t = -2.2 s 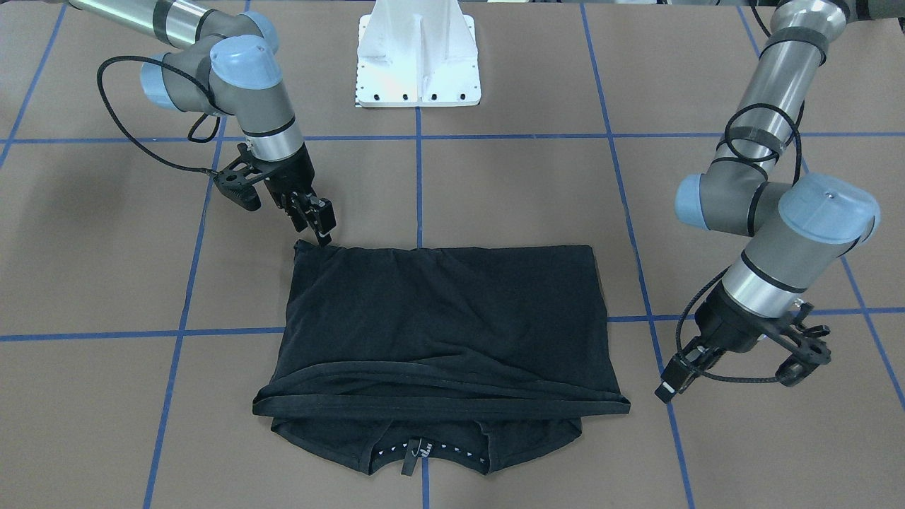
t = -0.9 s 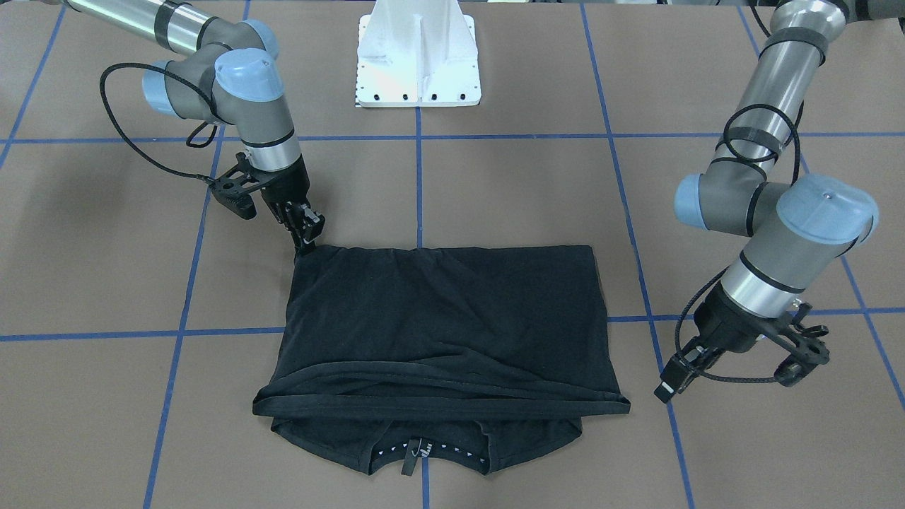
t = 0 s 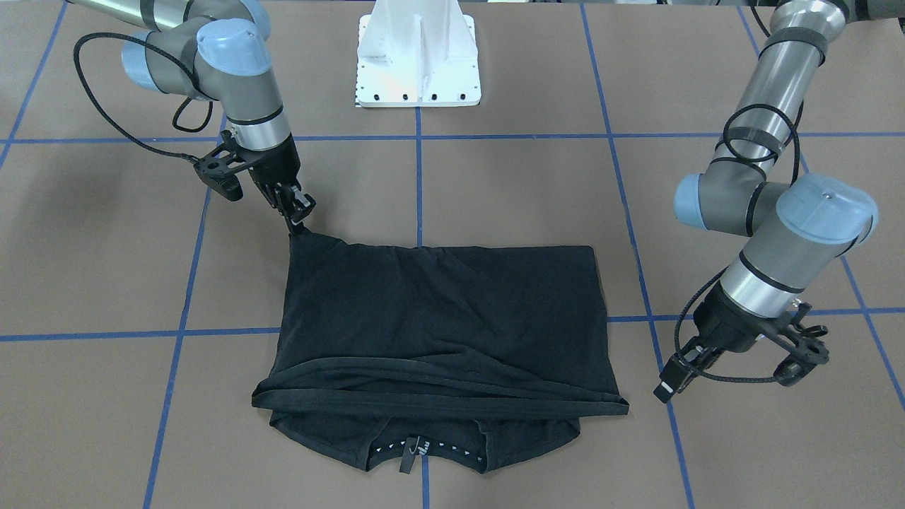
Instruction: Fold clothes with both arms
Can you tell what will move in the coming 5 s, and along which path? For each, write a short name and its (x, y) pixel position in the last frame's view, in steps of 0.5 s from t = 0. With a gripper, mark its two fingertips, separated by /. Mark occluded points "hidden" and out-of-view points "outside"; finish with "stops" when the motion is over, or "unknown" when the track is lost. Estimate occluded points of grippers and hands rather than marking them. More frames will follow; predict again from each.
black T-shirt: (440, 346) (410, 300) (379, 254) (373, 238) (367, 224) (363, 215) stops
robot's left gripper: (674, 389)/(660, 398) (673, 388)/(659, 397) (666, 380)/(653, 388) (649, 361)/(636, 368) (635, 326)/(622, 332) (584, 261)/(569, 266) (551, 229)/(534, 237) (537, 218)/(520, 228) stops
robot's right gripper: (298, 233)/(298, 233) (277, 169)/(276, 168) (294, 104)/(293, 104) (300, 59)/(298, 58) (313, 54)/(280, 43) (309, 81)/(272, 65) (317, 121)/(281, 103) (315, 136)/(280, 117) (316, 138)/(281, 120) stops

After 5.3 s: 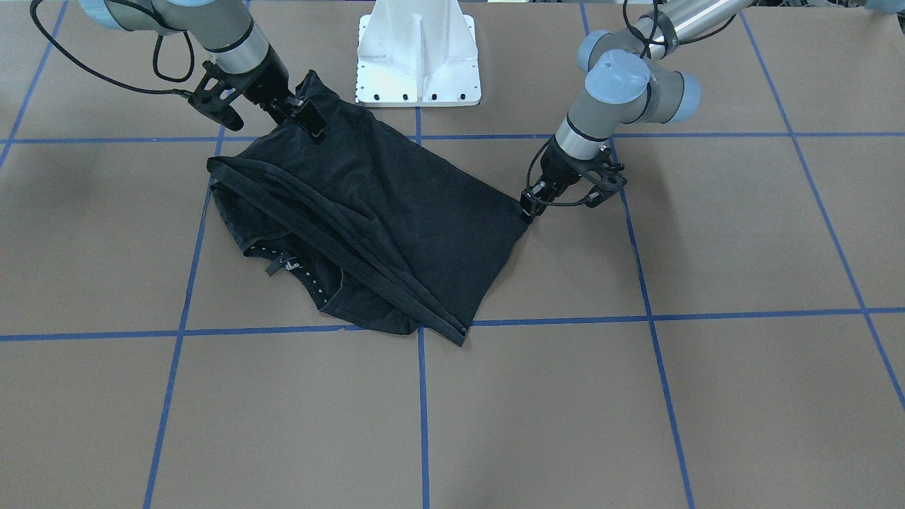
black T-shirt: (363, 215) (372, 220) (380, 225) (413, 275) (426, 305) (430, 314) stops
robot's left gripper: (535, 213)/(522, 222) (528, 212)/(527, 212) (543, 239)/(542, 239) (565, 358)/(564, 358) (544, 437)/(543, 438) (564, 431)/(541, 436) (602, 387)/(560, 393) stops
robot's right gripper: (321, 142)/(285, 123) (320, 143)/(285, 124) (318, 144)/(283, 125) (313, 149)/(278, 130) (307, 157)/(273, 138) (334, 173)/(299, 156) (362, 170)/(327, 155) (373, 173)/(341, 157) (375, 181)/(344, 165) stops

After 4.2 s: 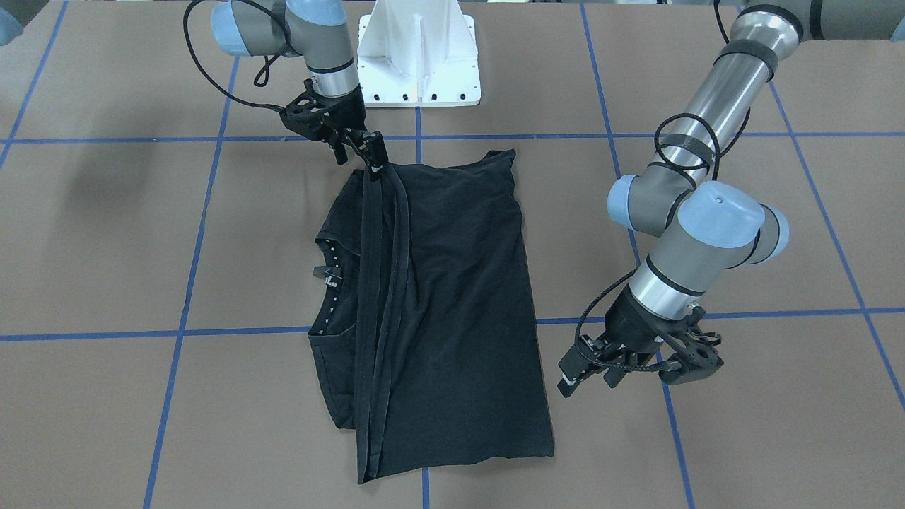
black T-shirt: (430, 314) (430, 314) (430, 314) (430, 314) (430, 314) (430, 314) (430, 314) (428, 310) (424, 304) (420, 295) (416, 288)
robot's left gripper: (607, 385)/(565, 392) (607, 385)/(565, 393) (608, 385)/(566, 393) (608, 385)/(566, 393) (609, 384)/(567, 392) (609, 384)/(567, 392) (609, 383)/(568, 391) (614, 354)/(578, 363) (575, 251)/(550, 256) (529, 165)/(505, 172) (505, 141)/(481, 147)
robot's right gripper: (375, 181)/(345, 165) (376, 181)/(348, 166) (376, 181)/(348, 167) (377, 181)/(349, 167) (376, 182)/(349, 169) (374, 182)/(353, 172) (365, 178)/(364, 178) (363, 167)/(362, 167) (351, 154)/(351, 153) (343, 145)/(343, 144) (344, 143)/(343, 143)

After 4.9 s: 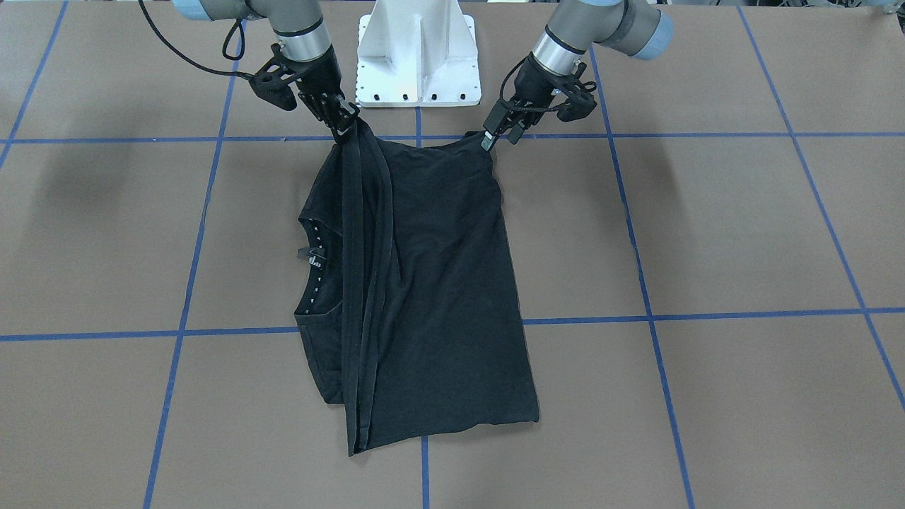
black T-shirt: (416, 288) (416, 288) (416, 288) (416, 288) (413, 281) (407, 267) (402, 237) (398, 211) (400, 238) (403, 265) (406, 276)
robot's left gripper: (508, 144)/(484, 150) (498, 133)/(475, 137) (495, 134)/(475, 138) (495, 137)/(476, 141) (481, 142)/(481, 142) (479, 118)/(478, 118) (476, 80)/(476, 81) (479, 64)/(479, 64) (494, 123)/(493, 123) (500, 192)/(500, 192) (515, 239)/(515, 239)
robot's right gripper: (344, 144)/(343, 143) (344, 143)/(344, 143) (344, 143)/(343, 143) (344, 143)/(343, 143) (344, 143)/(344, 143) (339, 128)/(338, 128) (332, 93)/(332, 93) (317, 81)/(316, 80) (315, 141)/(315, 140) (314, 198)/(313, 197) (318, 250)/(318, 250)

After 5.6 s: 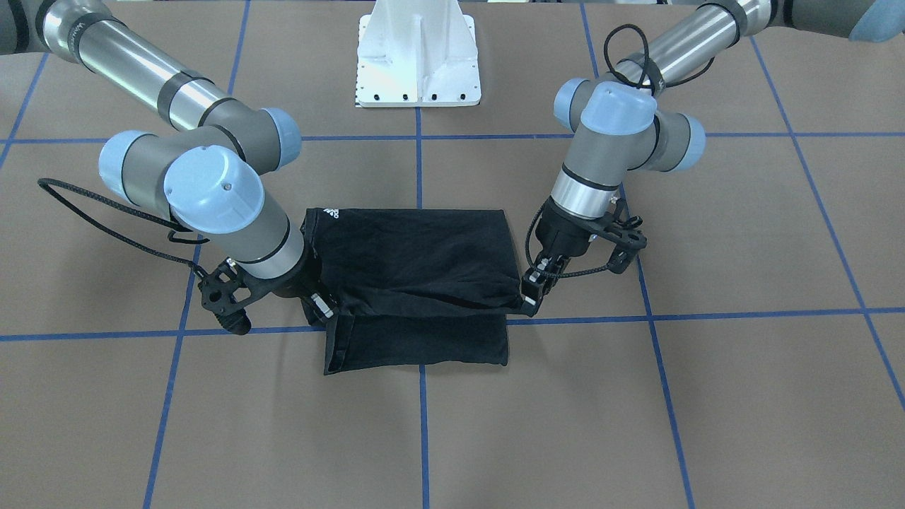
robot's left gripper: (529, 313)/(528, 314) (565, 374)/(553, 390) (587, 354)/(567, 367) (691, 308)/(642, 303) (883, 268)/(820, 252) outside outside outside outside outside outside
robot's right gripper: (331, 308)/(329, 306) (326, 365)/(306, 341) (302, 357)/(265, 321) (184, 327)/(138, 307) (22, 300)/outside outside outside outside stops

